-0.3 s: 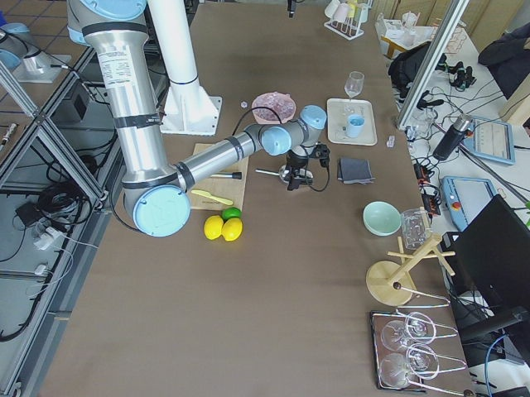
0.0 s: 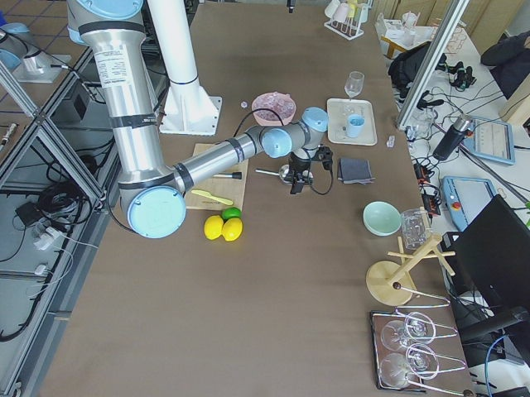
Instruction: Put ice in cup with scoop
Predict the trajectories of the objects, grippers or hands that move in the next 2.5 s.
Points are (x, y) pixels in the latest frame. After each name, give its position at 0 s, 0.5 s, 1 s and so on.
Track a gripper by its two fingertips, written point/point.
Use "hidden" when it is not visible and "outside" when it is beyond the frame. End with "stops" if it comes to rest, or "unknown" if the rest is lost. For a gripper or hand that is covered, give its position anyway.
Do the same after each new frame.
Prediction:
robot's left gripper: (287, 9)/(289, 15) (289, 5)/(292, 7) outside/(294, 5) stops
robot's right gripper: (289, 174)/(292, 193) (292, 179)/(296, 198) (295, 193)/(301, 213) (295, 223)/(302, 246) (289, 248)/(295, 274) (288, 250)/(294, 277)

